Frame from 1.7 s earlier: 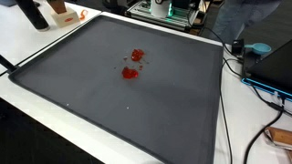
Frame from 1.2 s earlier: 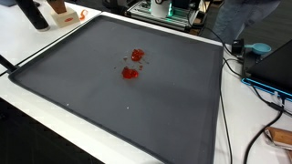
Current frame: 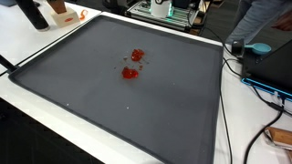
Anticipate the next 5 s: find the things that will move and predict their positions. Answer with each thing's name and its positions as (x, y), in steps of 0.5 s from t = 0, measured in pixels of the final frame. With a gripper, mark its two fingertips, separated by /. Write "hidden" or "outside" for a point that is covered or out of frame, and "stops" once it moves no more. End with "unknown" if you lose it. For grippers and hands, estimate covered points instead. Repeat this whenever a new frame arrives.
wooden stick: hidden hidden hidden hidden hidden hidden (130, 13) (132, 31) (130, 38) (130, 44) (129, 50)
gripper: outside outside outside outside outside outside (124, 7)/(125, 5) (127, 25)/(128, 24) (125, 32)/(126, 31) (124, 38)/(125, 37) (123, 45)/(125, 45)

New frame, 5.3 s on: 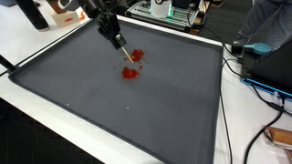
wooden stick: (127, 54) (127, 48) (126, 42) (128, 38) (134, 34) (135, 34) (130, 38) (127, 53) (124, 58) (119, 58) (115, 59)
gripper: (121, 47)/(123, 47) (118, 44)/(119, 43) (119, 35)/(121, 34) (120, 29)/(123, 29) (129, 24)/(132, 24) (129, 24)/(132, 25) (126, 28)/(129, 29) (127, 45)/(129, 47) (125, 51)/(127, 54) (124, 53)/(125, 56) (118, 54)/(119, 57)

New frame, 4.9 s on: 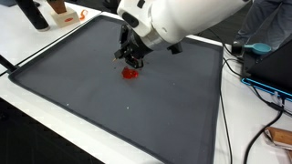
wooden stick: (116, 59) (110, 59) (110, 61) (113, 62) (112, 61) (109, 58) (111, 54) (117, 46) (124, 39) (126, 36) (127, 37)
gripper: (119, 54)/(120, 57) (113, 55)/(114, 58) (115, 57)/(116, 60) (117, 58)/(118, 61) (115, 57)/(117, 60) (110, 53)/(112, 56) (108, 47)/(111, 50) (113, 36)/(116, 38) (120, 27)/(123, 28) (122, 25)/(125, 26) (122, 25)/(125, 27)

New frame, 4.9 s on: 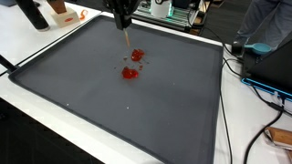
wooden stick: (126, 36) (131, 43) (130, 55) (128, 64) (127, 66) (127, 68) (127, 68) (127, 68) (126, 66) (124, 60) (124, 47)
gripper: (122, 25)/(125, 26) (126, 33)/(129, 34) (127, 47)/(130, 48) (125, 57)/(127, 58) (122, 60)/(125, 61) (124, 62)/(126, 63) (124, 63)/(127, 64) (124, 63)/(126, 64) (123, 61)/(125, 62) (119, 53)/(122, 54) (120, 37)/(123, 39)

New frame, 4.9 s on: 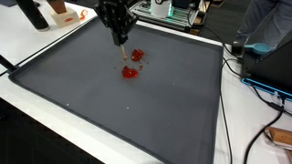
wooden stick: (123, 51) (126, 39) (129, 34) (129, 33) (129, 33) (128, 43) (129, 54) (134, 61) (138, 65) (143, 70) (145, 76)
gripper: (119, 42)/(122, 43) (122, 27)/(125, 29) (124, 22)/(128, 23) (124, 20)/(128, 22) (124, 20)/(128, 22) (121, 29)/(125, 30) (122, 46)/(125, 46) (126, 54)/(129, 53) (131, 58)/(133, 58) (136, 63)/(138, 63) (138, 69)/(140, 69)

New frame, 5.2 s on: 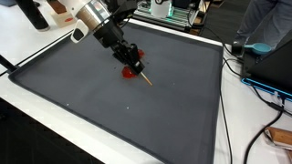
wooden stick: (146, 78) (147, 81) (145, 82) (142, 82) (133, 74) (124, 63) (120, 53) (118, 48) (115, 52) (113, 54) (111, 56)
gripper: (139, 71)/(141, 71) (140, 74)/(141, 74) (139, 75)/(141, 75) (135, 75)/(137, 75) (126, 66)/(128, 66) (117, 53)/(119, 54) (115, 42)/(117, 44) (116, 38)/(118, 41) (113, 46)/(115, 48) (110, 49)/(112, 52) (110, 51)/(112, 54)

